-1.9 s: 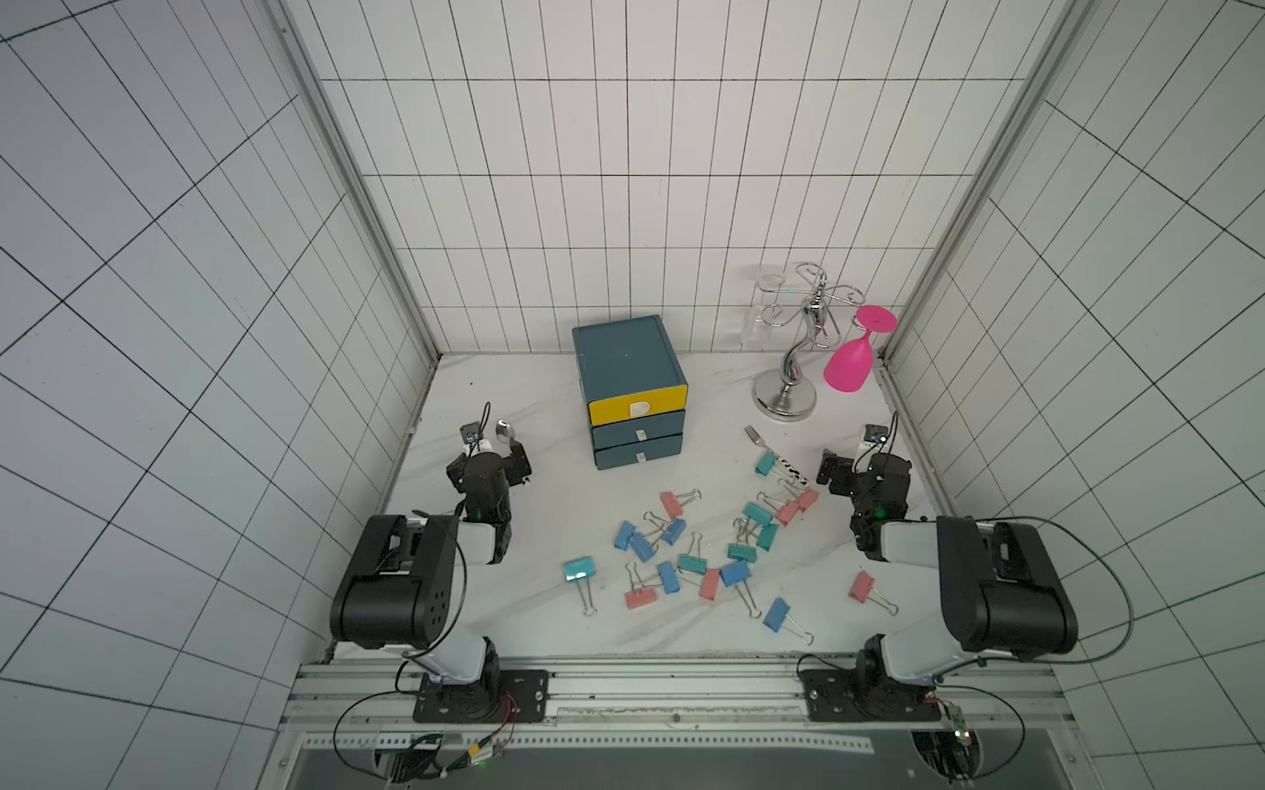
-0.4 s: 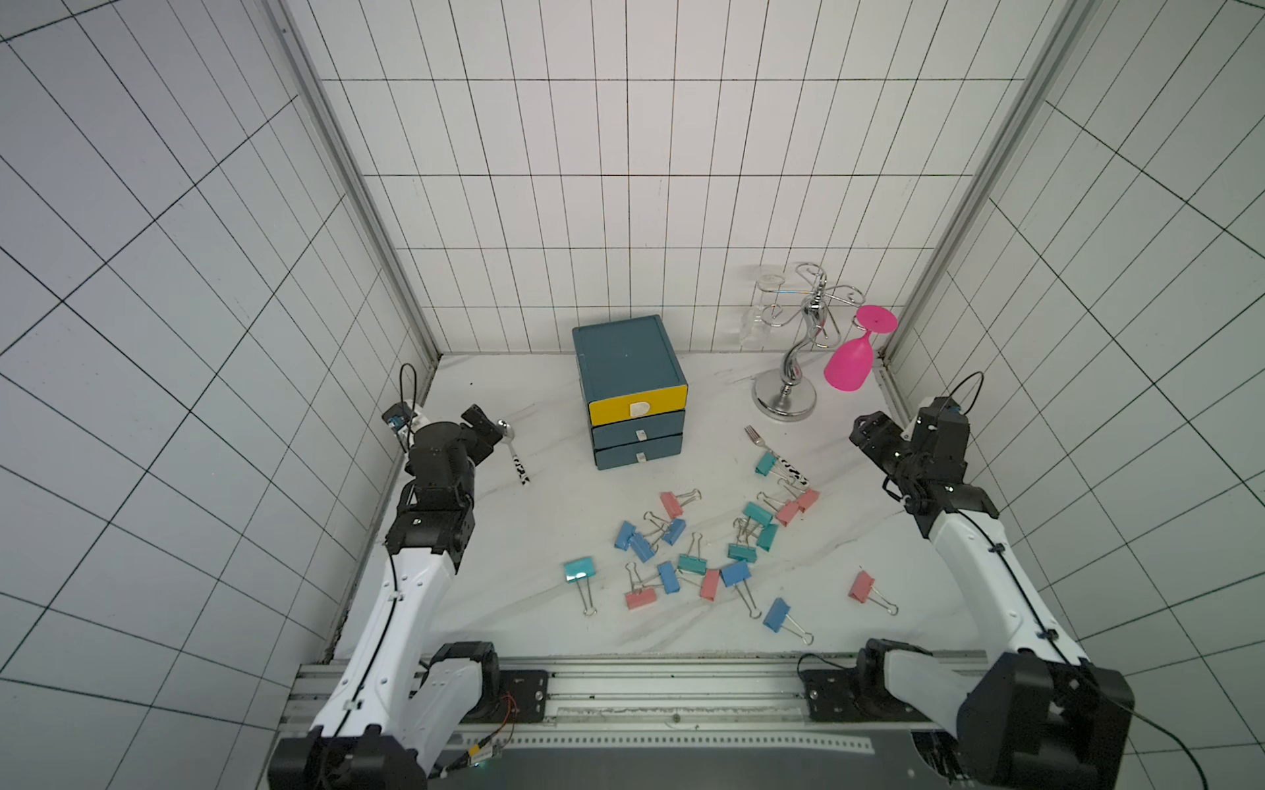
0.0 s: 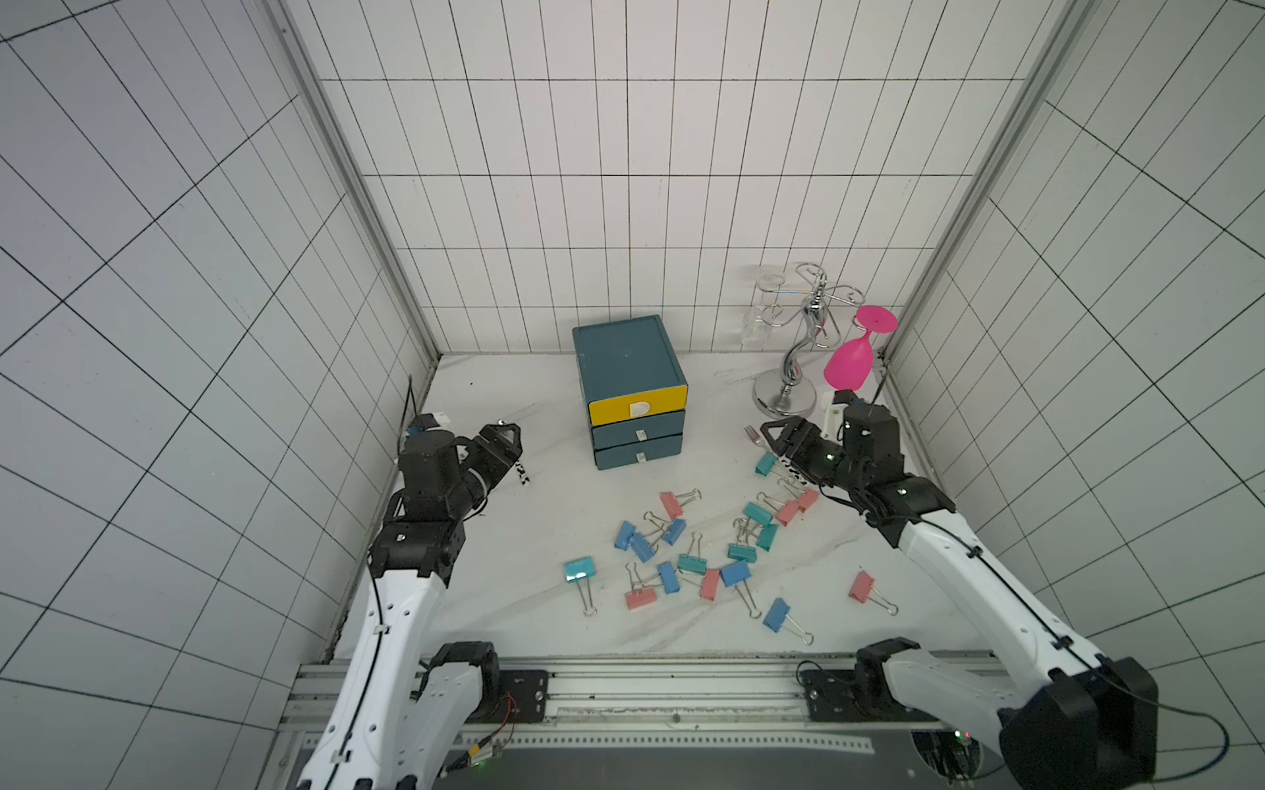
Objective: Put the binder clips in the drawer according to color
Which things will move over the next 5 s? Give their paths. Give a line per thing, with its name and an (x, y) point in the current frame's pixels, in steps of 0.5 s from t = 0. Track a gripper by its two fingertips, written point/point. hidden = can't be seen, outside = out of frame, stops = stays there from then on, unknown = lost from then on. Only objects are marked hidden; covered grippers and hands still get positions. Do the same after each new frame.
robot's left gripper: (494, 456)/(516, 427) (544, 493)/(556, 462) (543, 493)/(554, 461) (540, 493)/(549, 459) (538, 493)/(547, 460) (538, 497)/(548, 464) (534, 506)/(546, 472) (531, 516)/(544, 482) (531, 517)/(544, 483) (529, 524)/(542, 491) (529, 531)/(540, 497)
robot's right gripper: (763, 426)/(783, 444) (670, 425)/(691, 438) (646, 398)/(662, 417) (640, 399)/(649, 421) (641, 399)/(645, 422) (640, 401)/(642, 422) (640, 394)/(641, 414) (638, 395)/(639, 411) (635, 400)/(636, 411) (636, 408)/(637, 418) (642, 425)/(645, 438)

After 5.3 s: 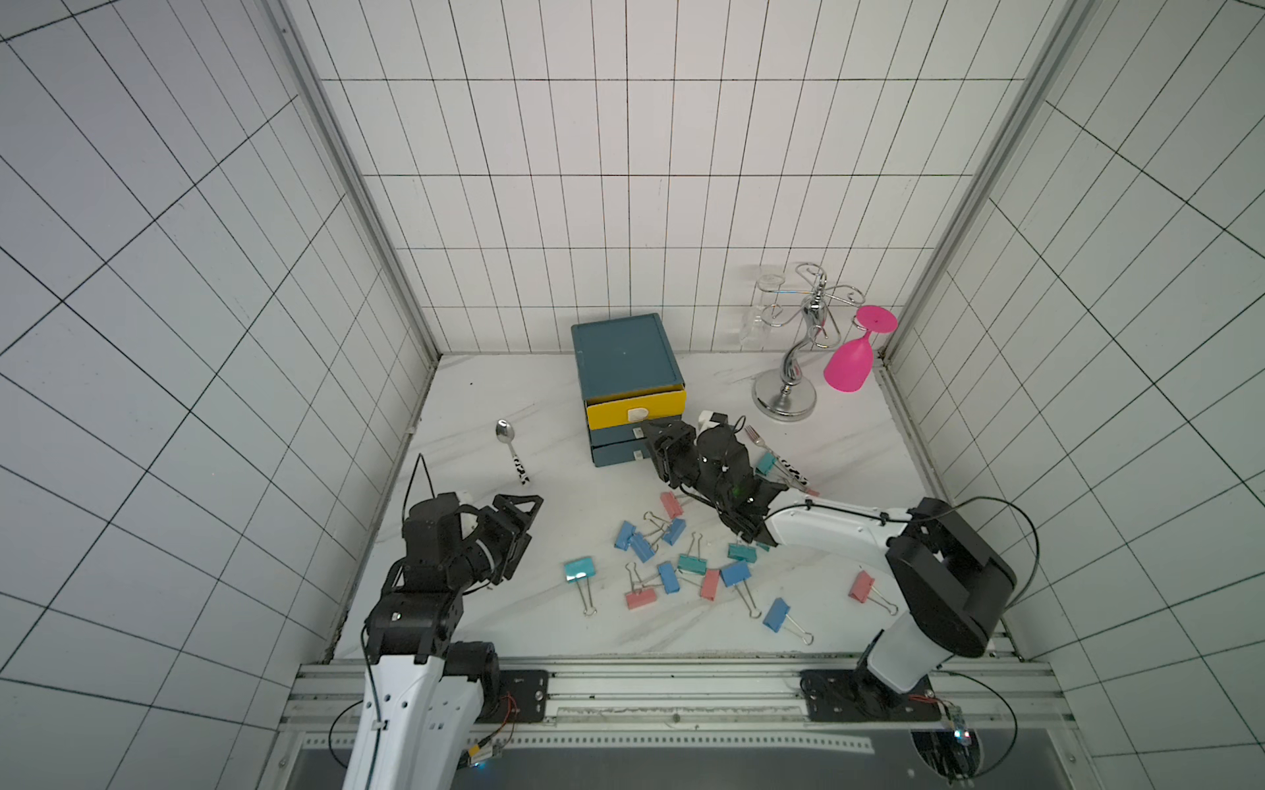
robot's right gripper: (643, 421)/(647, 440) (638, 407)/(642, 429) (638, 406)/(641, 427) (638, 400)/(640, 418) (638, 399)/(640, 414) (639, 399)/(640, 410) (640, 404)/(642, 415) (651, 406)/(665, 420) (646, 420)/(668, 429) (637, 411)/(666, 413) (626, 418)/(659, 414)

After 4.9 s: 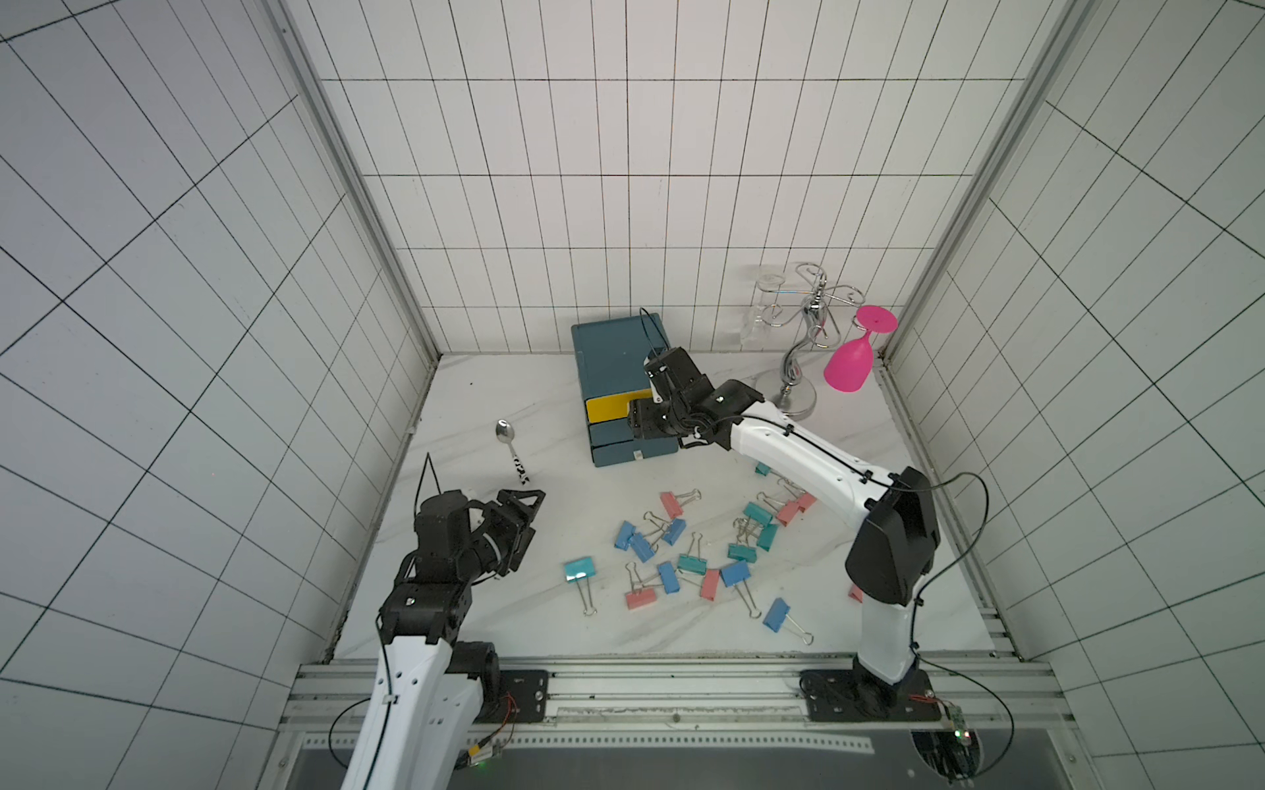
robot's left gripper: (532, 528)/(542, 493) (532, 531)/(540, 497) (531, 531)/(539, 497) (530, 531)/(538, 496) (528, 530)/(535, 495) (528, 530)/(535, 495) (530, 525)/(538, 490) (535, 513)/(544, 478) (534, 510)/(542, 475) (529, 500)/(537, 465) (522, 501)/(531, 466)
robot's right gripper: (629, 420)/(661, 416) (626, 414)/(658, 409) (627, 412)/(656, 407) (624, 411)/(649, 406) (628, 411)/(645, 408) (629, 420)/(644, 417) (629, 399)/(657, 403) (626, 391)/(651, 399) (643, 403)/(655, 427) (641, 387)/(643, 413) (630, 393)/(632, 418)

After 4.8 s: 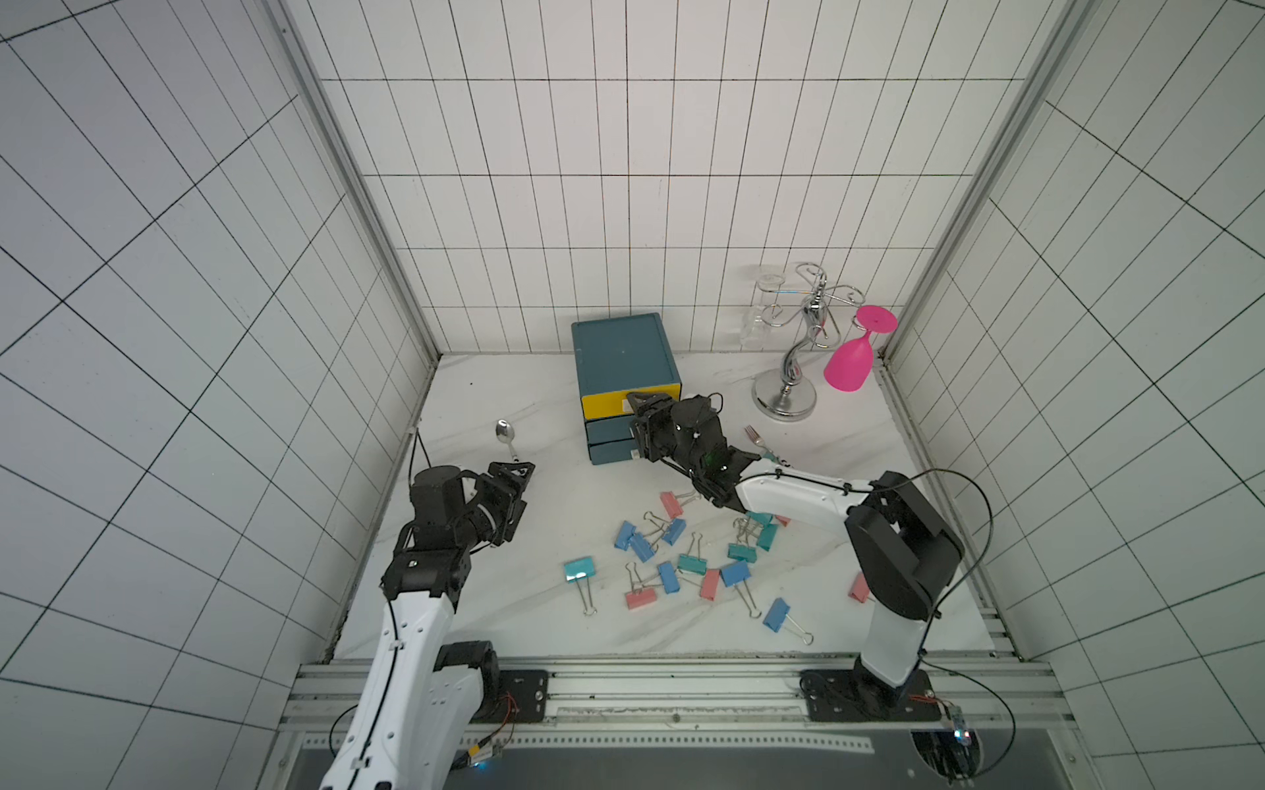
robot's right gripper: (631, 393)/(633, 419) (629, 391)/(631, 414) (626, 387)/(627, 406) (626, 388)/(628, 409) (626, 389)/(627, 408) (626, 389)/(626, 404) (626, 390)/(626, 402) (626, 394)/(626, 397) (636, 402)/(636, 402) (660, 406)/(661, 408) (654, 406)/(673, 412)

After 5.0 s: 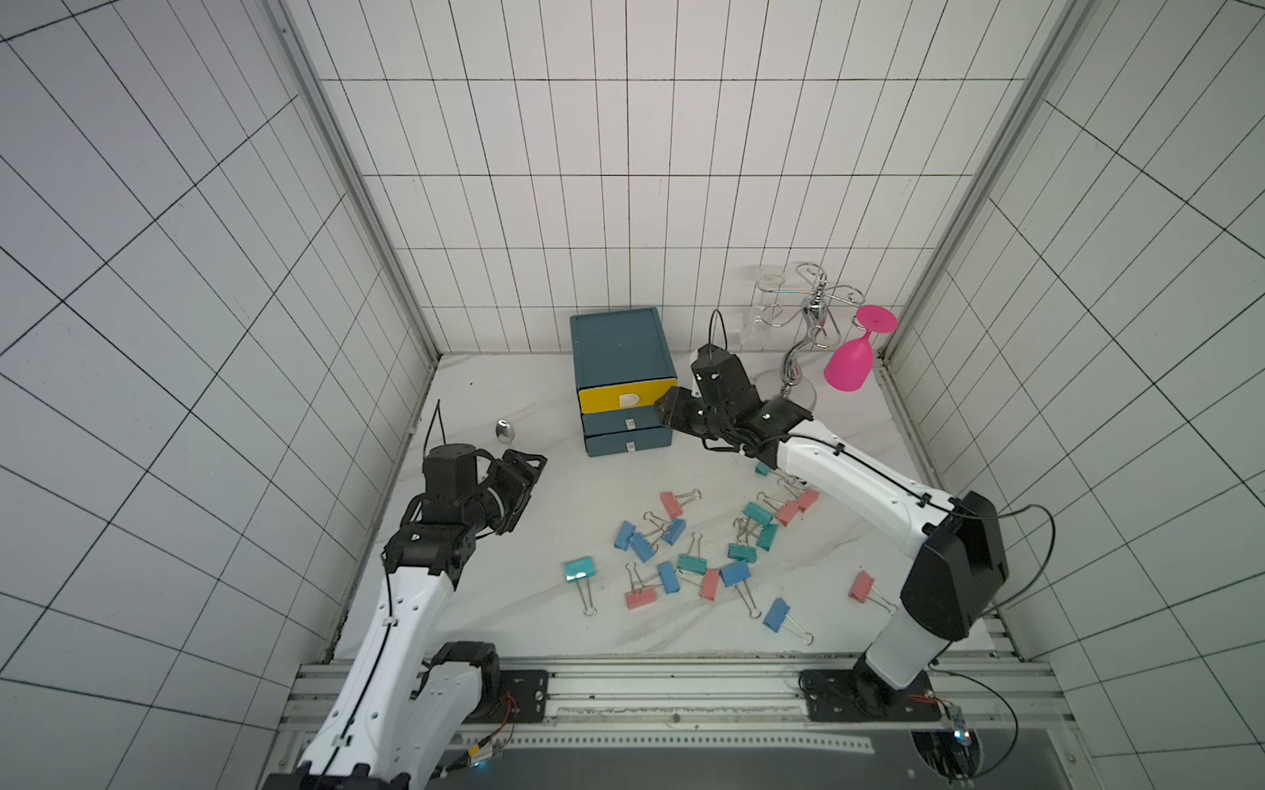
robot's left gripper: (528, 493)/(544, 459) (522, 493)/(538, 460) (519, 508)/(534, 474) (522, 509)/(537, 475) (523, 513)/(538, 479) (522, 514)/(537, 481) (522, 520)/(536, 487) (564, 498)/(576, 466) (595, 424)/(598, 398) (621, 398)/(621, 377) (620, 405)/(621, 381)
robot's right gripper: (654, 406)/(673, 412) (615, 402)/(650, 404) (618, 405)/(653, 404) (615, 404)/(646, 400) (615, 402)/(644, 397) (617, 397)/(637, 394) (622, 414)/(634, 412) (668, 404)/(688, 405) (730, 407)/(754, 416) (759, 422)/(780, 433) (768, 438)/(788, 451)

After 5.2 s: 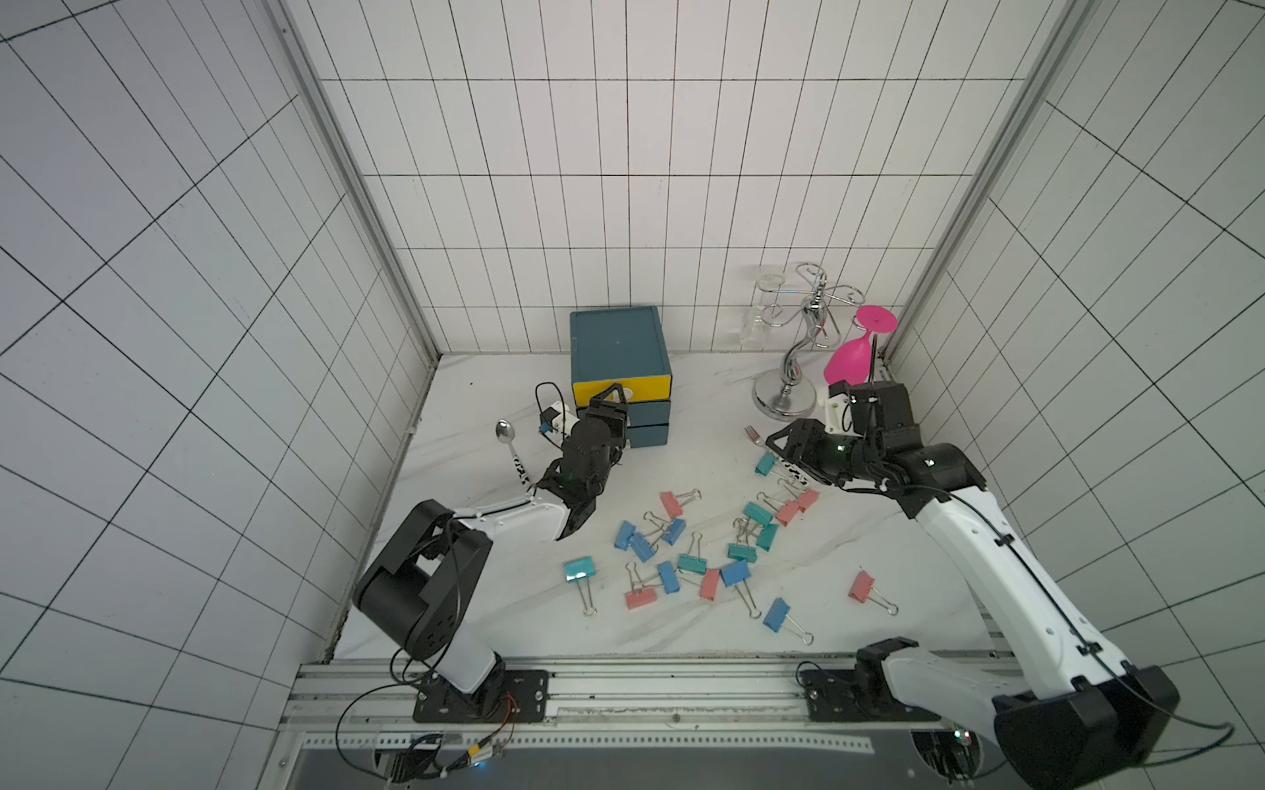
yellow drawer: (619, 357) (619, 357) (619, 357) (621, 357) (621, 361) (624, 376) (627, 394) stops
robot's left gripper: (617, 409)/(618, 385) (621, 407)/(622, 384) (624, 400)/(625, 383) (625, 397)/(625, 383) (627, 398)/(627, 386) (635, 422)/(635, 411) (640, 437)/(640, 423) (644, 456)/(644, 425) (617, 472)/(632, 435) (526, 477)/(555, 445) (515, 475)/(542, 444)
robot's right gripper: (767, 441)/(786, 454) (765, 442)/(783, 456) (766, 442)/(784, 456) (766, 442)/(784, 455) (765, 442)/(784, 455) (765, 445)/(783, 458) (764, 447)/(782, 460) (765, 450)/(789, 466) (771, 456)/(800, 472) (767, 469)/(796, 482) (753, 441)/(779, 450)

